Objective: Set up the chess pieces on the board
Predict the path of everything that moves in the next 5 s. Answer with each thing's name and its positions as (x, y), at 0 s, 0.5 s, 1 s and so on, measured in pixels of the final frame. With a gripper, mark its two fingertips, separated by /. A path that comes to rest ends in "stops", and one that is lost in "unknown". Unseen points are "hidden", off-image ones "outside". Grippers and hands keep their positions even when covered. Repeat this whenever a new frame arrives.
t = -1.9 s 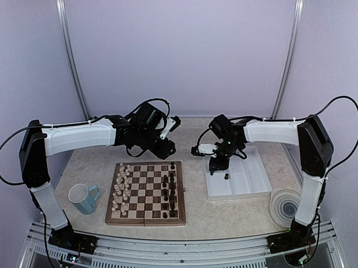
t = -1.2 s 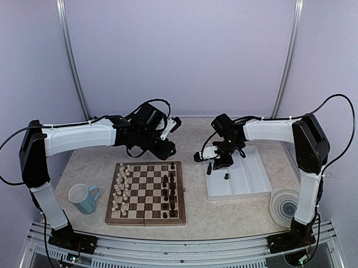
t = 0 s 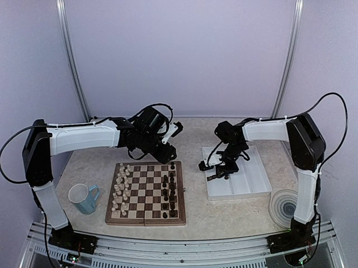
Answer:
black chess knight: (211, 178) (211, 163) (211, 151) (211, 149) (211, 149) (204, 149) (180, 147) (173, 166) (173, 168) stops
black chess pawn: (216, 176) (216, 164) (216, 154) (216, 152) (217, 153) (217, 155) (218, 158) (218, 160) (218, 162) stops
robot's left gripper: (167, 151)/(175, 158) (173, 149)/(181, 155) (192, 134)/(200, 135) (207, 145)/(212, 144) (210, 146)/(212, 146) (203, 144)/(204, 144) (178, 144)/(179, 144) (173, 162)/(174, 163) (173, 166)/(174, 167) stops
robot's right gripper: (220, 178)/(219, 175) (228, 177)/(227, 175) (219, 156)/(219, 154) (219, 155)/(219, 153) (219, 156)/(219, 154) (219, 158)/(219, 156) (219, 161)/(220, 160) (219, 162)/(220, 161) (219, 165)/(220, 163) stops

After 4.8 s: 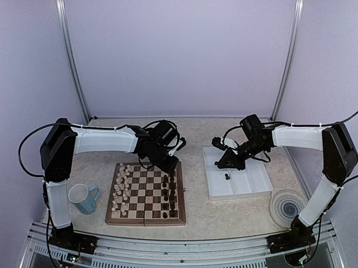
black chess pawn: (217, 164) (217, 164) (208, 158) (202, 153) (203, 153) (205, 151) (209, 144) (213, 138) (212, 131) (208, 122) (175, 146)
robot's left gripper: (172, 168)/(174, 169) (171, 167)/(175, 169) (183, 137)/(191, 139) (196, 144)/(201, 144) (198, 151)/(202, 151) (201, 152)/(203, 152) (200, 145)/(201, 145) (209, 138)/(210, 139) (211, 138)/(213, 138) (203, 140)/(209, 142) (146, 113)/(155, 114)
robot's right gripper: (219, 166)/(219, 165) (219, 167)/(219, 166) (210, 161)/(210, 159) (203, 158)/(203, 155) (203, 154)/(203, 151) (206, 155)/(206, 146) (222, 131)/(221, 128) (218, 137)/(214, 138) (215, 137)/(214, 138) (211, 123)/(210, 122) (179, 140)/(179, 138)

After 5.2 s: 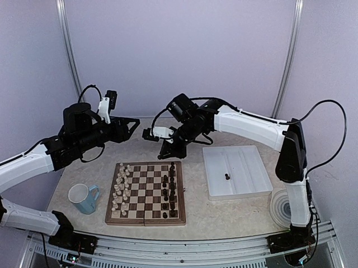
black chess pawn: (160, 157) (155, 179) (153, 192) (153, 194) (153, 194) (153, 194) (153, 194) (158, 179) (163, 170) (165, 173) (165, 174)
robot's left gripper: (129, 120)/(139, 121) (124, 123)/(134, 124) (119, 119)/(129, 119) (120, 124)/(130, 124) (143, 175)/(151, 179) (149, 186)/(157, 191) (151, 191)/(155, 194) (157, 179)/(158, 181) (164, 167)/(166, 168) (165, 172)/(166, 173) (163, 170)/(168, 173)
robot's right gripper: (163, 156)/(163, 154) (153, 182)/(153, 179) (153, 194)/(152, 190) (151, 193)/(150, 185) (210, 142)/(212, 135) (222, 154)/(224, 148) stops

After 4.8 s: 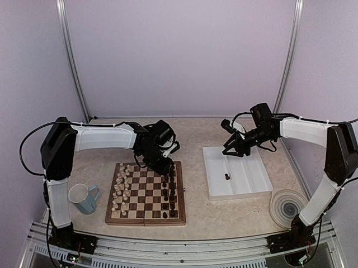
robot's left gripper: (164, 171)/(168, 174) (157, 158)/(162, 162) (154, 146)/(160, 149) (153, 148)/(159, 151) (153, 149)/(159, 152) (153, 150)/(159, 154) (154, 151)/(160, 155) (154, 152)/(160, 155) (155, 153)/(161, 156) stops
robot's right gripper: (224, 153)/(225, 146) (229, 158)/(230, 152) (228, 178)/(228, 172) (226, 182)/(226, 177) (220, 180)/(220, 174) (228, 184)/(227, 175) (227, 182)/(226, 177) (219, 187)/(216, 179) (214, 185)/(213, 176) (218, 189)/(219, 180) (221, 187)/(222, 180)

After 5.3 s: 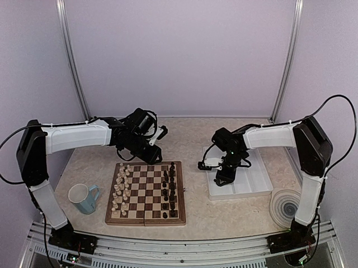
black chess pawn: (216, 181) hidden hidden (215, 179) (217, 172) (213, 156) (209, 147) (210, 146) (210, 147) (209, 146) (185, 150)
robot's left gripper: (155, 158)/(161, 161) (155, 159)/(161, 162) (155, 160)/(161, 163) (156, 161)/(161, 164) (156, 161)/(162, 164) (176, 138)/(183, 141) (200, 141)/(206, 142) (208, 144)/(212, 144) (208, 145)/(210, 145) (208, 146)/(209, 146) (182, 148)/(184, 149)
robot's right gripper: (219, 185)/(221, 179) (213, 186)/(215, 180) (215, 184)/(217, 178) (218, 182)/(219, 177) (220, 180)/(221, 178) (214, 153)/(215, 151) (210, 150)/(210, 148) (210, 150)/(210, 147) (210, 151)/(210, 148) (210, 150)/(210, 147) (214, 159)/(214, 150)

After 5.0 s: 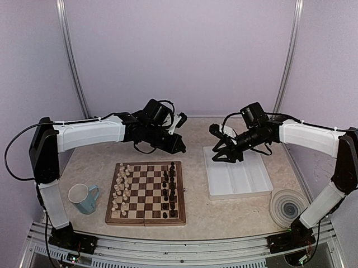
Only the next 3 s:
black chess pawn: (183, 151) (175, 157) (167, 164) (164, 167) stops
robot's left gripper: (182, 148)/(184, 149) (158, 157)/(160, 158) (164, 162)/(165, 163) (166, 165)/(168, 166) (165, 165)/(166, 166) (163, 165)/(168, 168) (159, 132)/(166, 135)
robot's right gripper: (214, 159)/(214, 150) (215, 159)/(216, 150) (215, 161)/(216, 152) (215, 162)/(216, 153) (215, 163)/(216, 153) (215, 163)/(216, 154) (227, 132)/(236, 115)

